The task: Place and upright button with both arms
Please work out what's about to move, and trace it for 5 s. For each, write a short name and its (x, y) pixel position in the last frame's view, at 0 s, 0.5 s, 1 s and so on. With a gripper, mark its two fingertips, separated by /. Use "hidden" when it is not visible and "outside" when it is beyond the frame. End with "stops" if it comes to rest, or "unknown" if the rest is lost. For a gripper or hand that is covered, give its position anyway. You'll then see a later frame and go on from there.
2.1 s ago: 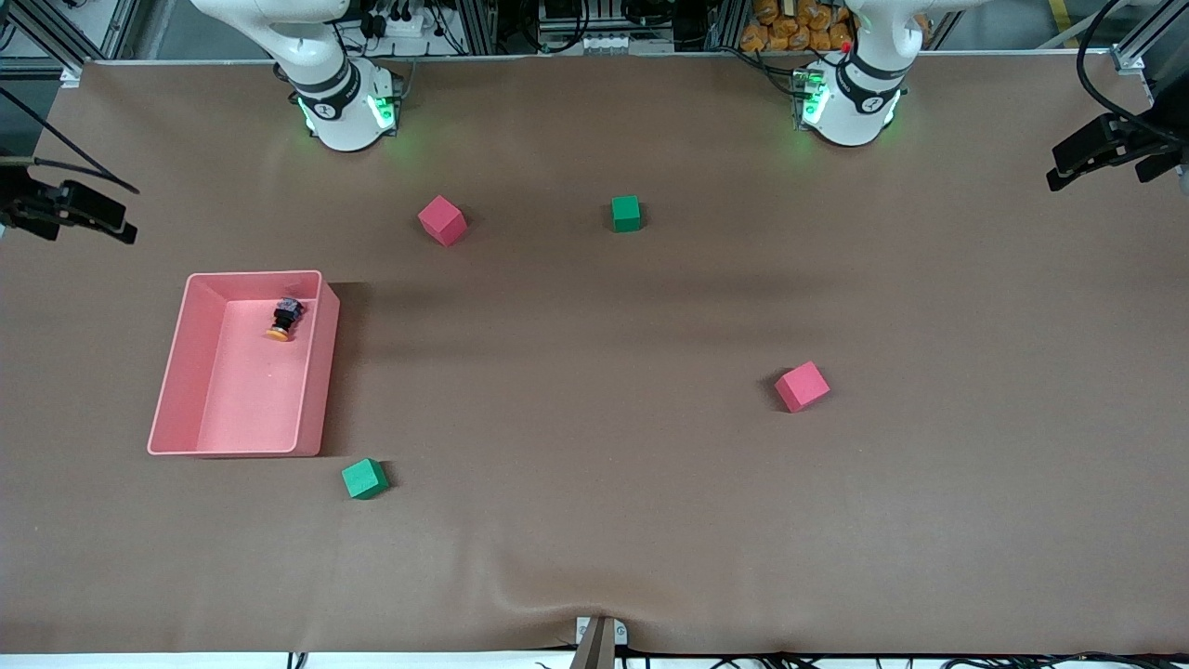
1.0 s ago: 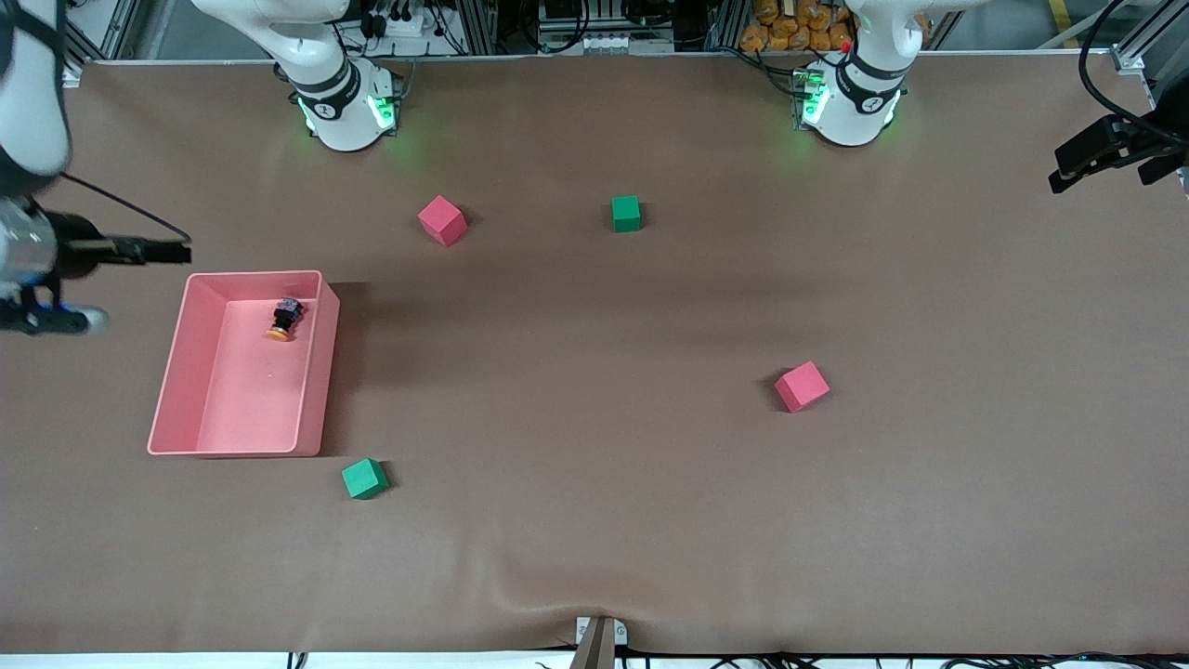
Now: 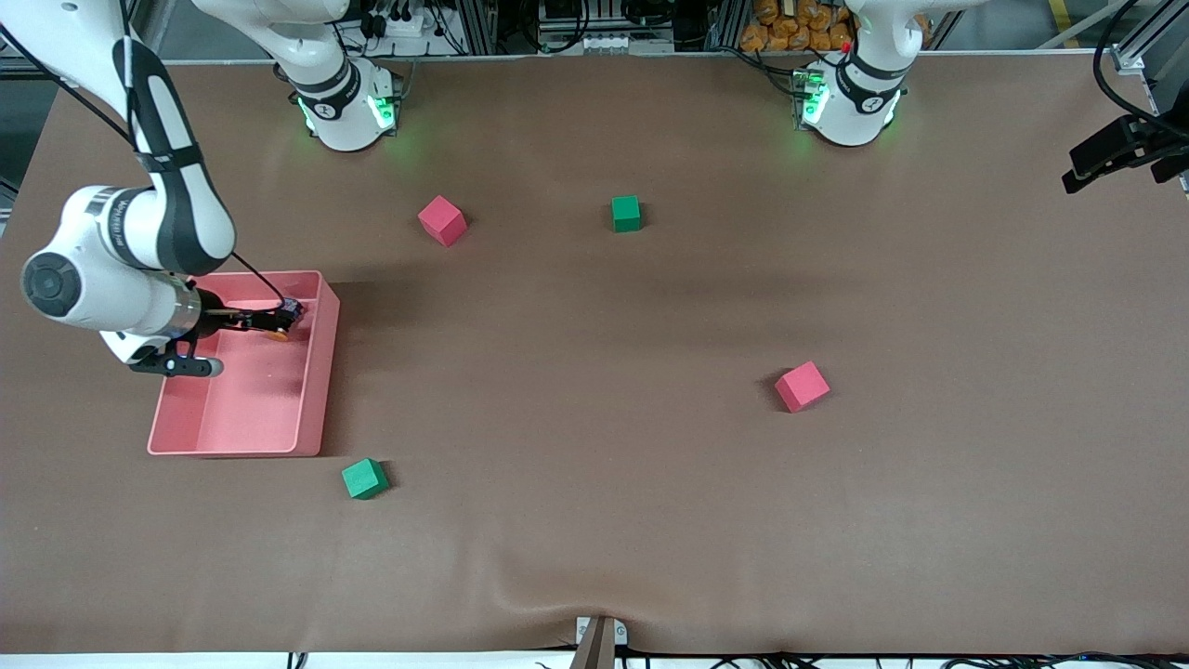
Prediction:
black button with orange cap: (284, 318) (284, 318) (284, 318) (282, 318) (277, 320) (268, 331) (361, 352) (497, 376) (570, 380) (607, 370) (615, 368)
robot's left gripper: (1069, 187)/(1152, 175) (1066, 187)/(1149, 176) (1064, 193)/(1147, 183) (1069, 197)/(1153, 186) (1072, 197)/(1157, 189) (1068, 198)/(1153, 191) (1055, 206)/(1138, 200) (1040, 221)/(1119, 215) (1015, 253)/(1089, 248) (998, 258)/(1070, 255) (903, 260)/(971, 263)
robot's right gripper: (222, 322)/(271, 325) (240, 328)/(287, 331) (245, 323)/(290, 326) (259, 319)/(297, 320) (267, 322)/(287, 322) (219, 324)/(244, 322) (372, 361)/(399, 352) (492, 385)/(518, 384) (579, 377)/(602, 377) (599, 371)/(629, 371) (550, 380)/(604, 380)

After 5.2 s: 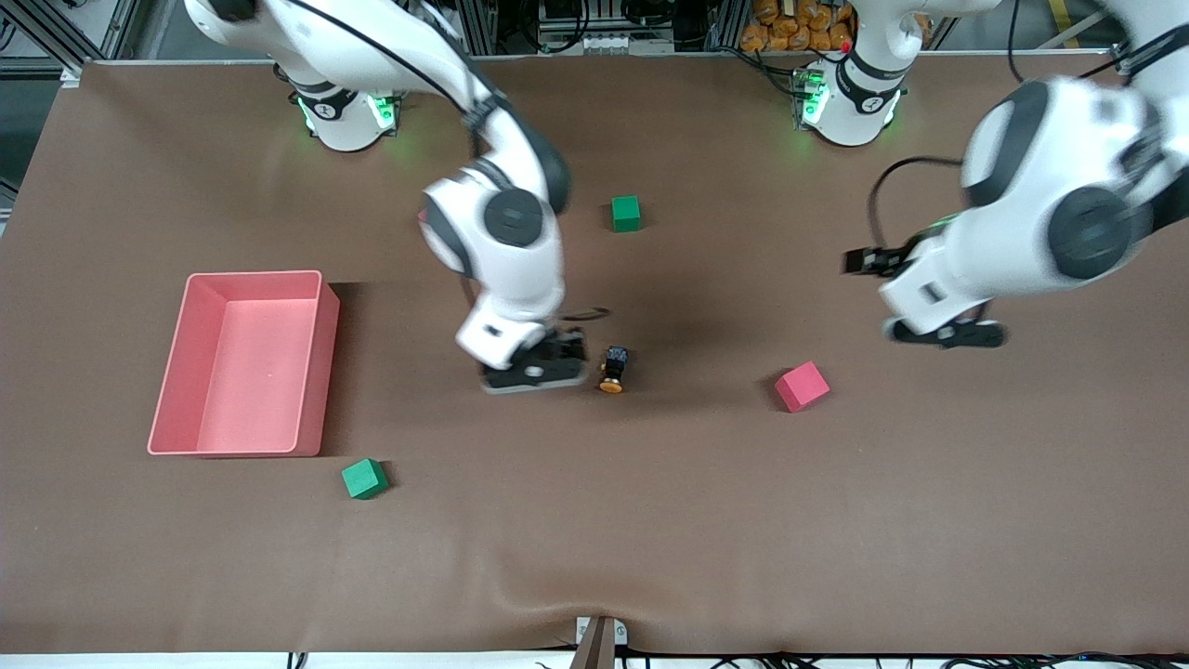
black button with orange cap: (615, 368) (615, 368) hidden hidden hidden hidden hidden hidden (598, 381) (599, 386) (598, 392)
robot's left gripper: (859, 268)/(925, 271) (721, 326)/(780, 323) (606, 351)/(658, 353) (592, 369)/(640, 372) (589, 360)/(630, 364) (601, 363)/(634, 366) (609, 360)/(629, 362) (604, 363)/(625, 365) (589, 371)/(610, 365) (582, 386)/(602, 376) (589, 402)/(608, 391)
robot's right gripper: (509, 380)/(566, 374) (333, 353)/(400, 336) (157, 280)/(229, 266) (57, 236)/(131, 228) (7, 216)/(90, 213) (11, 207)/(95, 208) (18, 220)/(100, 218) (39, 235)/(122, 233) (56, 238)/(137, 236) stops

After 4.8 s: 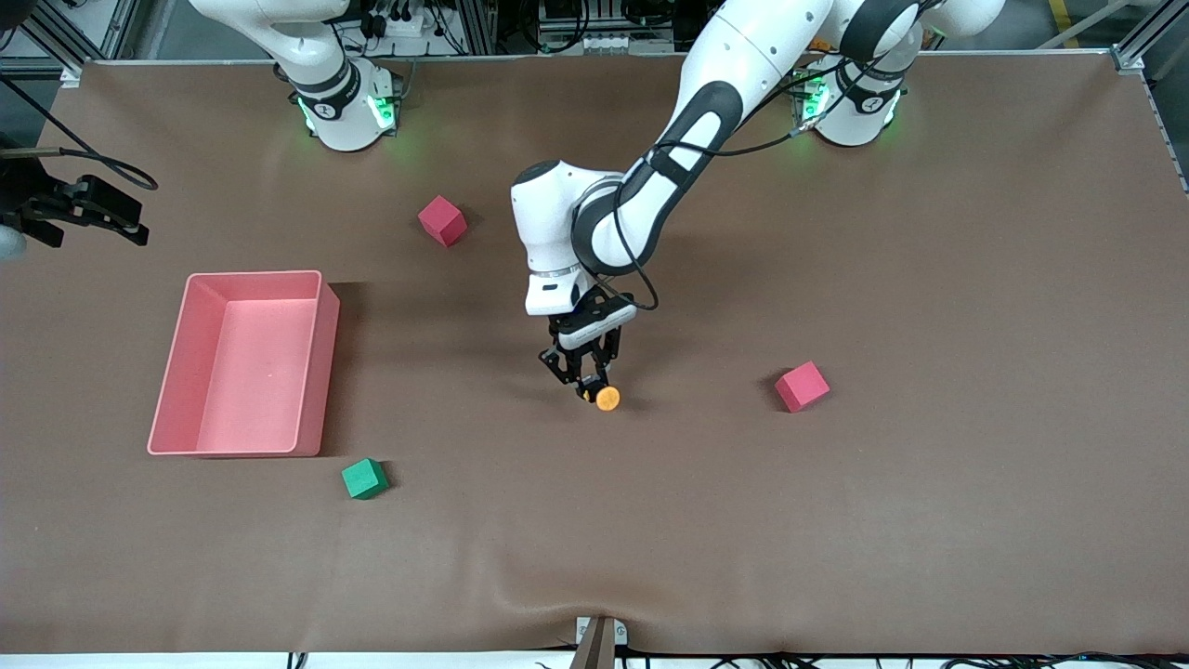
black button with orange cap: (600, 392) (595, 391) (589, 390) (584, 373) (579, 355) (576, 341) (574, 334) stops
robot's left gripper: (583, 396)/(602, 386) (595, 415)/(614, 405) (573, 399)/(593, 392) (568, 389)/(588, 382) (567, 367)/(586, 361) (565, 350)/(584, 344) (570, 344)/(589, 339) (556, 322)/(592, 311) (536, 284)/(578, 267) (504, 244)/(548, 224) (515, 249)/(568, 223)

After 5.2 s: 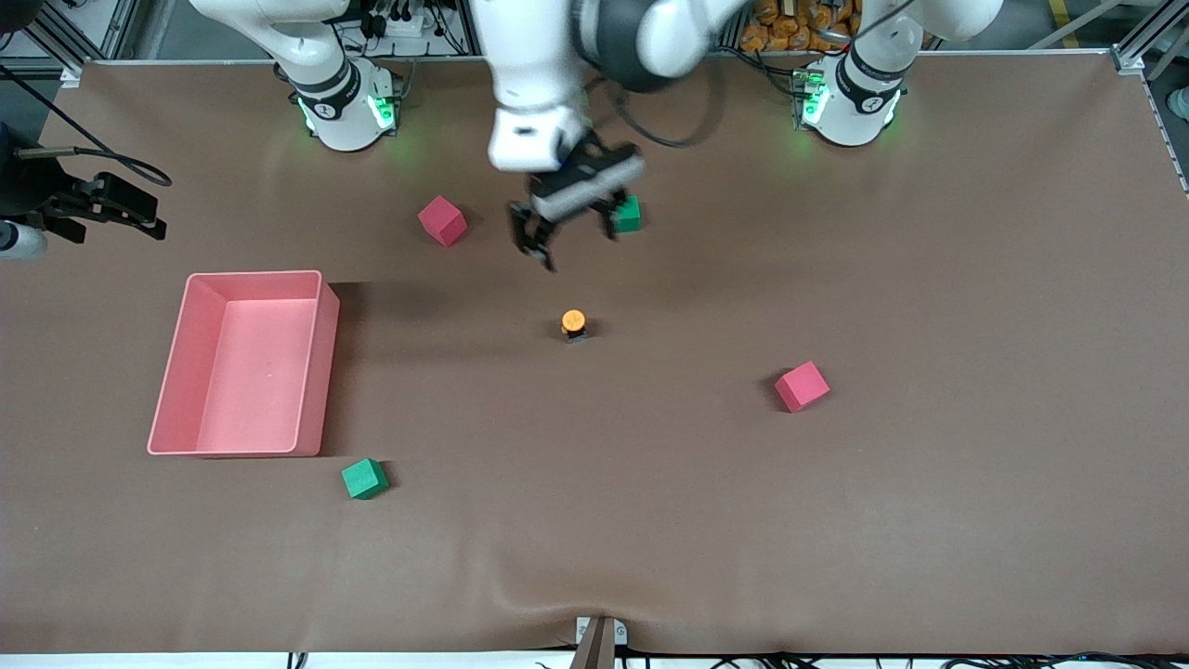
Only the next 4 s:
robot's left gripper: (550, 270)/(606, 241) (736, 334)/(801, 302) (925, 374)/(990, 343) (1019, 342)/(1096, 323) (1054, 267)/(1138, 265) (1056, 225)/(1135, 224) (1041, 200)/(1120, 201) stops

